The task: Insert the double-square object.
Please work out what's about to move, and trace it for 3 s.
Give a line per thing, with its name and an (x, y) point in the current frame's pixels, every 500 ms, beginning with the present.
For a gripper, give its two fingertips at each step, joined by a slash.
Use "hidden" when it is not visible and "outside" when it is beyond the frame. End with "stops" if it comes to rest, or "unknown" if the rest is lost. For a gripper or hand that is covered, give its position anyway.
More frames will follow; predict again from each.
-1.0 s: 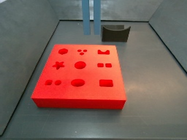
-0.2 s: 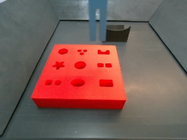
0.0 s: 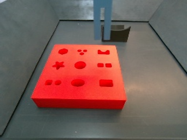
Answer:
blue double-square peg: (103, 3) (109, 9) (111, 18) (111, 28) (109, 35) (105, 45) (104, 50)
robot gripper: outside outside (100, 8)/(124, 7) (101, 23)/(124, 22) (99, 31)/(120, 31) (96, 40)/(116, 41) (95, 46)/(114, 46)

